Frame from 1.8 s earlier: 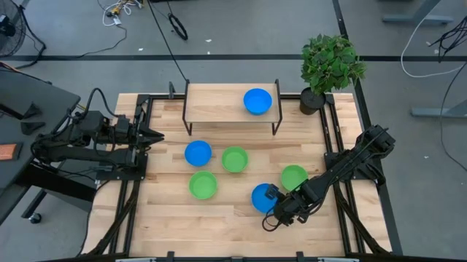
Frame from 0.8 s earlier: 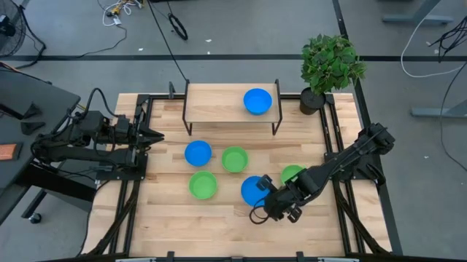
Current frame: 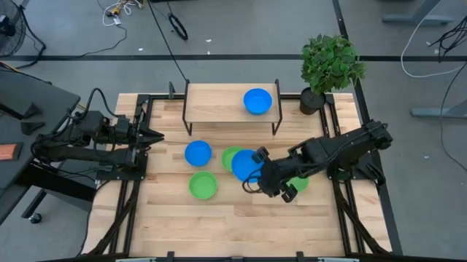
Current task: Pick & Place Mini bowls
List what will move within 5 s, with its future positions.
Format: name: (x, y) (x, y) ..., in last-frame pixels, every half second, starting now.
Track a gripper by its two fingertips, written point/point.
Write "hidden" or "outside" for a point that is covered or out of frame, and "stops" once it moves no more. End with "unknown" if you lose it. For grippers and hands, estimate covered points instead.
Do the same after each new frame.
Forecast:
blue mini bowl: (247, 166) (247, 140) (250, 103) (254, 93) (258, 83) (258, 87) (258, 94) (258, 97) (256, 100) stops
robot's right gripper: (260, 179)/(260, 179) (258, 154)/(258, 154) (258, 119)/(258, 119) (264, 96)/(264, 96) (263, 94)/(263, 94) (258, 98)/(258, 98) (262, 104)/(262, 104) (262, 107)/(262, 107) (260, 109)/(260, 109) (260, 110)/(260, 107) (261, 109)/(260, 104)

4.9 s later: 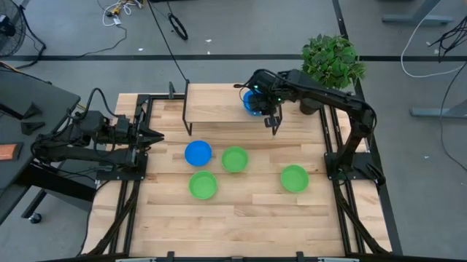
robot's right gripper: (260, 110)/(259, 105) (267, 105)/(267, 100) (262, 103)/(262, 102) (258, 101)/(258, 101) (261, 101)/(261, 101) (262, 105)/(262, 105) (261, 106)/(261, 106) (271, 116)/(271, 116) (280, 140)/(280, 140) (283, 152)/(283, 152) (287, 171)/(287, 171)

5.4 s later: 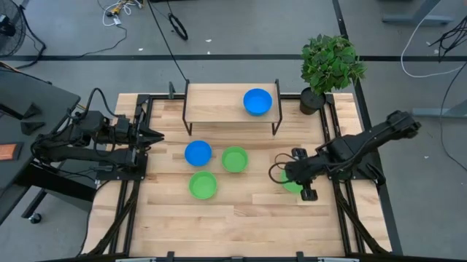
green mini bowl: (295, 178) (295, 178) (295, 178) (295, 178) (295, 178) (295, 178) (295, 178) (295, 178) (292, 177) (282, 172) (267, 161)
robot's right gripper: (290, 182)/(290, 182) (288, 185)/(288, 185) (285, 188)/(285, 187) (282, 190)/(284, 186) (283, 192)/(288, 184) (284, 193)/(288, 185) (285, 192)/(287, 188) (286, 191)/(287, 189) (286, 190)/(286, 190) (277, 185)/(277, 185) (269, 174)/(269, 174)

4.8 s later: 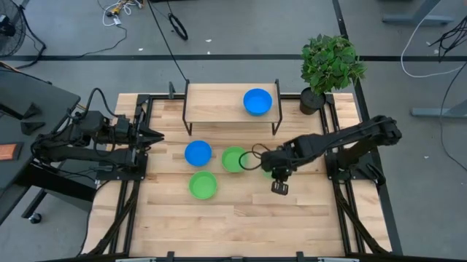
green mini bowl: (274, 166) (258, 154) (242, 129) (231, 99) (228, 84) (220, 84) (214, 87) (212, 88) (215, 79) (218, 70) (221, 68)
robot's right gripper: (273, 178)/(273, 178) (263, 166)/(263, 166) (249, 143)/(249, 143) (236, 115)/(236, 115) (236, 101)/(236, 101) (227, 95)/(227, 95) (222, 100)/(222, 100) (221, 101)/(221, 101) (221, 93)/(221, 93) (227, 81)/(227, 81) (230, 78)/(230, 78)

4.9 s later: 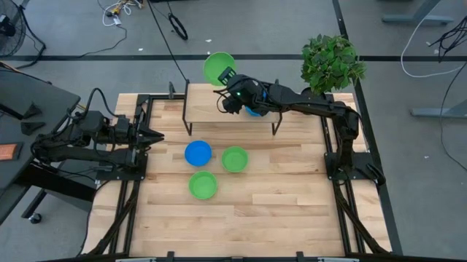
green mini bowl: (220, 69) (224, 65) (223, 55) (217, 56) (213, 60) (216, 62) (220, 64) (220, 65) (219, 65) (215, 69) (213, 70)
robot's left gripper: (165, 136)/(165, 139) (162, 131)/(162, 134) (162, 130)/(161, 133) (154, 115)/(154, 118) (154, 116)/(154, 119) (157, 104)/(157, 106) (170, 88)/(172, 90) (177, 69)/(184, 74) (191, 67)/(201, 73) (194, 66)/(203, 73) (197, 68)/(201, 71)
robot's right gripper: (230, 78)/(230, 78) (235, 75)/(235, 75) (224, 69)/(224, 69) (212, 71)/(212, 71) (209, 76)/(209, 75) (227, 69)/(227, 69) (231, 75)/(231, 75) (234, 74)/(234, 74) (231, 73)/(231, 73) (226, 77)/(226, 77) (225, 77)/(225, 77)

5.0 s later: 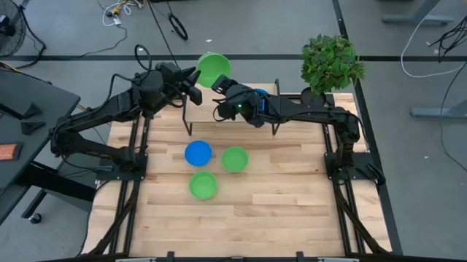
green mini bowl: (213, 70) (212, 70) (209, 69) (206, 67) (203, 68) (202, 71) (203, 77) (204, 82) (205, 83) (208, 86) (210, 89)
robot's left gripper: (197, 68)/(201, 71) (199, 70)/(199, 70) (197, 67)/(197, 68) (192, 61)/(192, 61) (188, 61)/(188, 61) (189, 63)/(189, 64) (191, 72)/(191, 72) (191, 75)/(191, 75) (192, 76)/(192, 76) (198, 82)/(198, 82) (198, 83)/(198, 83)
robot's right gripper: (225, 77)/(225, 77) (224, 79)/(224, 78) (221, 80)/(219, 77) (219, 82)/(216, 76) (222, 76)/(223, 69) (242, 83)/(244, 76) (290, 68)/(290, 67) (326, 72)/(326, 72) (365, 76)/(365, 76) (366, 92)/(366, 92) (360, 105)/(360, 105)

